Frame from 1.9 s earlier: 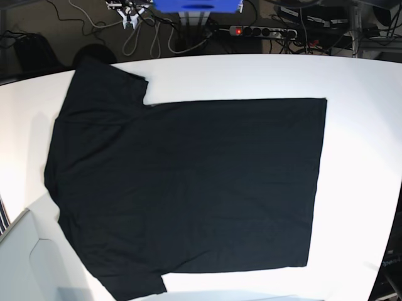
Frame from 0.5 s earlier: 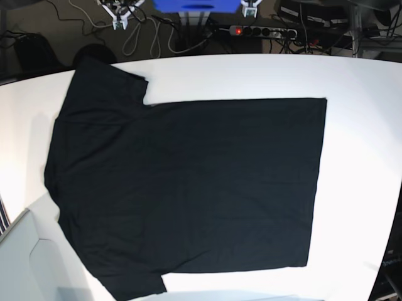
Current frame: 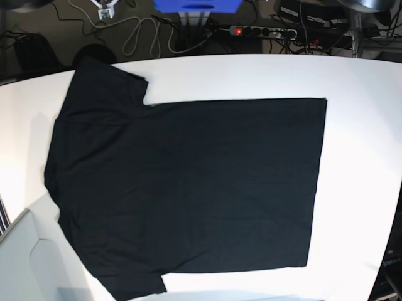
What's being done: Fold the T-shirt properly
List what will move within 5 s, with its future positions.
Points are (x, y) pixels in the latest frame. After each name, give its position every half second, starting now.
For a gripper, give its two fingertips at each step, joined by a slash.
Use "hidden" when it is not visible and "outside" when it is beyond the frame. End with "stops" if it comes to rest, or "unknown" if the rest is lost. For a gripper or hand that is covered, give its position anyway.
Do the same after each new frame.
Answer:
robot's left gripper: outside (285, 10)/(285, 10) (320, 51)/(313, 51) (348, 98)/(326, 101) (347, 97)/(329, 104) (340, 98)/(323, 105) (327, 100)/(326, 100) (327, 97)/(327, 97) (331, 92)/(330, 93) (331, 91)/(330, 92) (343, 93)/(342, 94)
robot's right gripper: (110, 4)/(110, 4) (81, 21)/(81, 21) (84, 49)/(78, 51) (89, 71)/(70, 75) (89, 72)/(70, 76) (89, 72)/(70, 76) (89, 72)/(69, 76) (77, 92)/(51, 96) (76, 91)/(54, 91) (71, 92)/(71, 92) (64, 109)/(63, 109)

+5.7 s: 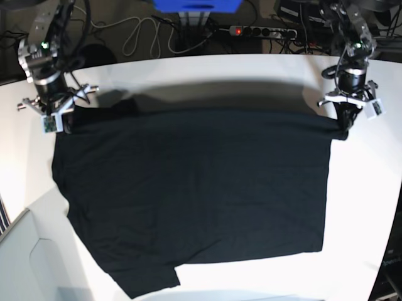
black T-shirt: (188, 187) (194, 202) (196, 205) stops
robot's left gripper: (352, 123)/(352, 124) (365, 154)/(364, 154) (363, 155)/(362, 156) (363, 166)/(362, 166) (352, 177)/(352, 177) (353, 185)/(352, 186) (355, 174)/(347, 180) (355, 142)/(343, 153) (345, 150)/(338, 156) (340, 152)/(339, 153) (340, 149)/(339, 150)
robot's right gripper: (61, 136)/(60, 136) (66, 182)/(65, 182) (91, 216)/(90, 216) (85, 215)/(84, 215) (85, 215)/(84, 216) (85, 214)/(83, 215) (92, 206)/(68, 212) (80, 192)/(56, 197) (72, 192)/(48, 196) (66, 177)/(44, 180) (63, 164)/(50, 165)

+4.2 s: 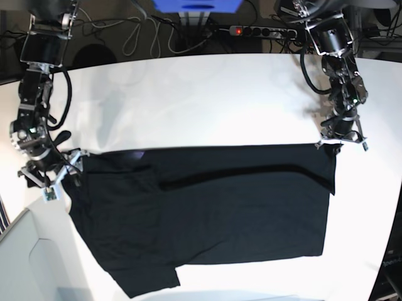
black T-shirt: (195, 207) (195, 207) (195, 206) (194, 204) (191, 192) (188, 163) (190, 143) (188, 135) stops
robot's left gripper: (339, 152)/(339, 153) (340, 151)/(339, 152) (340, 147)/(339, 148) (353, 160)/(352, 161) (352, 143)/(351, 143) (349, 108)/(348, 109) (351, 80)/(350, 81) (352, 72)/(347, 74) (350, 64)/(345, 66) (378, 65)/(364, 75) (385, 125)/(370, 135)
robot's right gripper: (72, 190)/(48, 194) (63, 167)/(41, 169) (61, 164)/(60, 164) (43, 185)/(41, 186) (44, 173)/(43, 173) (40, 124)/(39, 124) (45, 101)/(43, 102) (41, 94)/(39, 95) (50, 90)/(31, 96) (47, 103)/(25, 110) (51, 172)/(30, 175)

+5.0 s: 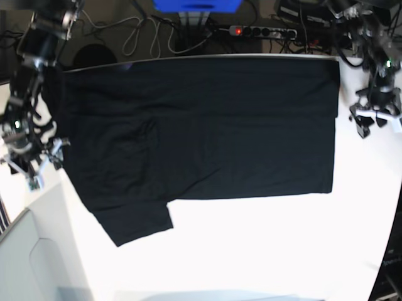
black T-shirt: (187, 134) (187, 134) (187, 134) (187, 134) (186, 134) (186, 134) (186, 127) (186, 119) (185, 114) stops
robot's left gripper: (385, 125)/(370, 135) (356, 176)/(340, 183) (340, 190)/(324, 196) (341, 186)/(325, 192) (334, 188)/(333, 188) (333, 185)/(332, 185) (339, 169)/(338, 170) (350, 156)/(349, 156) (343, 133)/(342, 134) (352, 131)/(335, 139) (343, 130)/(332, 136)
robot's right gripper: (51, 172)/(30, 175) (84, 205)/(63, 207) (88, 202)/(66, 201) (90, 200)/(69, 199) (84, 200)/(75, 200) (78, 203)/(77, 203) (74, 198)/(73, 198) (56, 179)/(55, 179) (60, 160)/(59, 160) (72, 166)/(44, 169) (72, 167)/(44, 171)

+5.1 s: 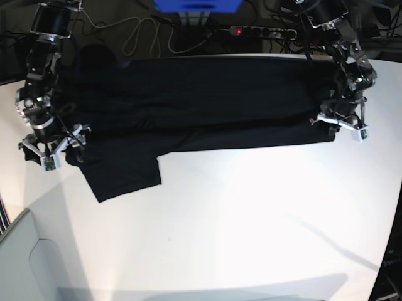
black T-shirt: (185, 111) (185, 111) (185, 111) (183, 112) (185, 111) (188, 107) (188, 106) (189, 104) (189, 102) stops
robot's left gripper: (338, 132)/(336, 133) (341, 135)/(340, 136) (346, 129)/(346, 130) (347, 130)/(346, 130) (347, 130)/(346, 131) (347, 130)/(346, 131) (347, 128)/(346, 128) (346, 123)/(345, 123) (346, 118)/(345, 118) (340, 109)/(339, 110) (340, 111)/(339, 112)
robot's right gripper: (72, 167)/(44, 171) (72, 171)/(43, 175) (90, 182)/(64, 185) (86, 180)/(78, 181) (78, 187)/(77, 188) (74, 169)/(72, 169) (75, 157)/(74, 157) (67, 142)/(65, 143) (65, 136)/(64, 136) (70, 120)/(69, 120) (64, 122)/(63, 122)

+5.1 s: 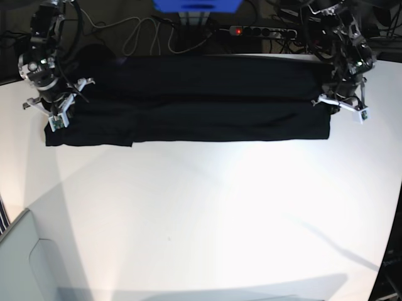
black T-shirt: (189, 100) (190, 104) (190, 108) (190, 111) stops
robot's left gripper: (339, 112)/(338, 112) (343, 108)/(333, 114) (345, 107)/(334, 113) (350, 104)/(340, 110) (350, 104)/(339, 110) (350, 104)/(339, 110) (349, 104)/(339, 110) (349, 104)/(339, 111) (350, 104)/(340, 110) (350, 104)/(339, 110) (359, 110)/(343, 119)
robot's right gripper: (64, 121)/(63, 122) (76, 117)/(59, 121) (84, 141)/(67, 145) (78, 147)/(60, 153) (80, 158)/(58, 163) (70, 159)/(69, 159) (69, 149)/(68, 149) (64, 128)/(63, 128) (59, 127)/(57, 127) (56, 125)/(36, 129) (87, 116)/(68, 121)

